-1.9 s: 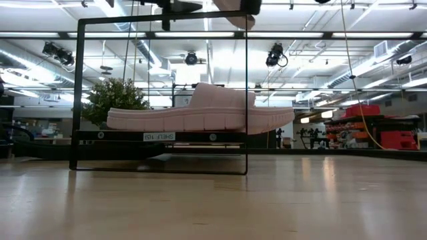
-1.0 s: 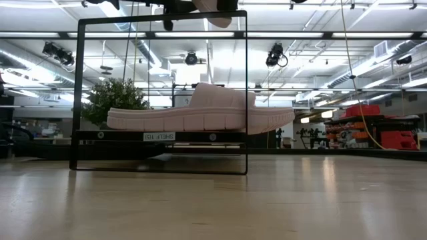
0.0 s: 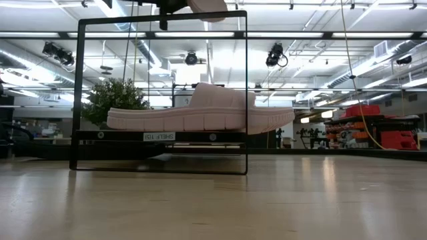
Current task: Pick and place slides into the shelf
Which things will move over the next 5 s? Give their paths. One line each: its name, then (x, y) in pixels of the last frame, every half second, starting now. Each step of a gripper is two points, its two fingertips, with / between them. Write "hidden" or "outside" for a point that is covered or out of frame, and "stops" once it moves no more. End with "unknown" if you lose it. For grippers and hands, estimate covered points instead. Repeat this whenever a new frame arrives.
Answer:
pink slide sandal: (206, 4) (183, 3) (161, 3) (153, 17) (161, 31) (159, 48) (161, 47) (165, 49) (169, 52) (182, 57) (205, 64)
robot's left gripper: (198, 2)/outside (187, 24)/(187, 16) (163, 10)/outside (145, 31)/(142, 22) (151, 45)/(147, 38) (145, 60)/(141, 52) (149, 61)/(145, 53) (152, 62)/(147, 54) (155, 66)/(150, 57) (156, 54)/(150, 43) (179, 20)/(176, 12)
robot's right gripper: outside outside outside outside outside/(232, 8) (216, 9)/(223, 30) (213, 6)/(218, 29) (208, 4)/(212, 29) (207, 26)/(207, 29) (218, 34)/(219, 38) (237, 43)/(239, 46)

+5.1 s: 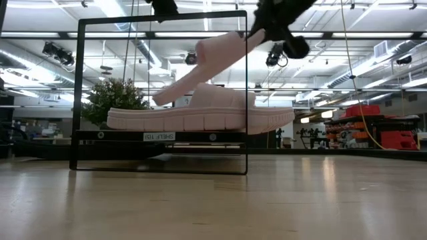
pink slide sandal: (209, 66) (223, 78) (228, 91) (221, 94) (219, 97) (219, 98) (218, 98) (213, 94) (211, 101) (215, 107) (221, 112)
robot's left gripper: (178, 17)/(176, 10) (178, 10)/(177, 4) outside outside (177, 4)/outside (171, 5)/outside stops
robot's right gripper: (245, 46)/(247, 48) (262, 63)/(263, 67) (265, 73)/(266, 77) (263, 94)/(264, 98) (260, 89)/(261, 93) (261, 95)/(263, 98) (260, 92)/(262, 95) (256, 90)/(257, 93) (255, 102)/(256, 106) (255, 107)/(256, 111) (259, 117)/(261, 121)

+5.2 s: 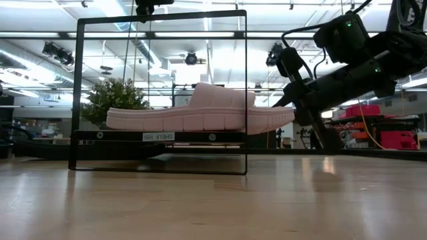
robot's left gripper: (173, 3)/outside (173, 3)/outside (174, 2)/outside (174, 2)/outside (166, 24)/(166, 21) (139, 75)/(141, 72) (92, 109)/(92, 109) (87, 128)/(94, 124) (94, 133)/(111, 118) (95, 134)/(115, 116) (97, 132)/(116, 116)
robot's right gripper: (260, 120)/(262, 123) (259, 118)/(264, 129) (256, 112)/(268, 135) (262, 111)/(277, 137) (302, 96)/(321, 119) (314, 85)/(331, 106) (315, 87)/(332, 108) stops

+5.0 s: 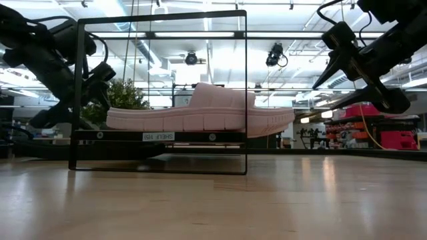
black slide sandal: (89, 148) (89, 148) (89, 148) (89, 148) (88, 148) (86, 147) (75, 141) (77, 105) (106, 45) (132, 35) (157, 32)
robot's left gripper: (97, 132)/(116, 116) (101, 129)/(119, 113) (101, 134)/(118, 121) (109, 136)/(124, 123) (109, 136)/(124, 124) (116, 132)/(117, 131) (103, 129)/(104, 129) (100, 101)/(101, 101) (121, 36)/(121, 36) (132, 27)/(132, 26) (161, 28)/(160, 28)
robot's right gripper: (314, 88)/(330, 109) (313, 88)/(330, 109) (313, 88)/(330, 109) (313, 88)/(330, 109) (313, 88)/(330, 109) (314, 89)/(329, 108) (315, 90)/(328, 107) (315, 90)/(328, 107) (312, 85)/(325, 103) (301, 64)/(310, 84) (290, 32)/(293, 52)

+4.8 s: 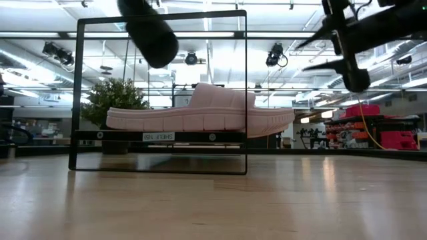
black slide sandal: (148, 29) (171, 37) (175, 43) (172, 46) (169, 49) (168, 51) (171, 51) (175, 51) (177, 50) stops
robot's left gripper: (149, 26)/(149, 25) (167, 36)/(167, 36) (168, 40)/(168, 40) (157, 39)/(156, 39) (156, 44)/(155, 44) (157, 47)/(156, 47) (165, 45)/(165, 45) (169, 43)/(168, 43) (168, 43)/(167, 42) (169, 40)/(168, 40) (173, 39)/(171, 38)
robot's right gripper: (294, 49)/(300, 69) outside/(280, 18) outside/(237, 2) outside/(214, 4) outside/(207, 14) outside/(207, 15) outside/(204, 15) outside/(200, 14) outside/(193, 19) outside/(189, 18) (187, 6)/(188, 13)

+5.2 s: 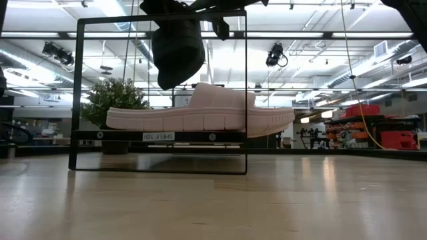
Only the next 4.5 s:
black slide sandal: (178, 47) (178, 46) (179, 45) (184, 48) (194, 60) (207, 64) (220, 61) (214, 68) (205, 78) (195, 88)
robot's left gripper: (174, 39)/(171, 38) (168, 44)/(165, 43) (167, 38)/(165, 37) (184, 16)/(184, 16) (171, 14)/(173, 15) outside (141, 8)/(145, 3) (143, 3)/outside (144, 0)/outside outside
robot's right gripper: (187, 7)/(188, 13) (193, 17)/(194, 22) (199, 17)/(201, 21) (201, 20)/(202, 24) (206, 30)/(209, 34) (212, 27)/(216, 30) (228, 23)/(232, 25) (225, 21)/(228, 26) (261, 46)/(263, 51) (240, 73)/(241, 78)

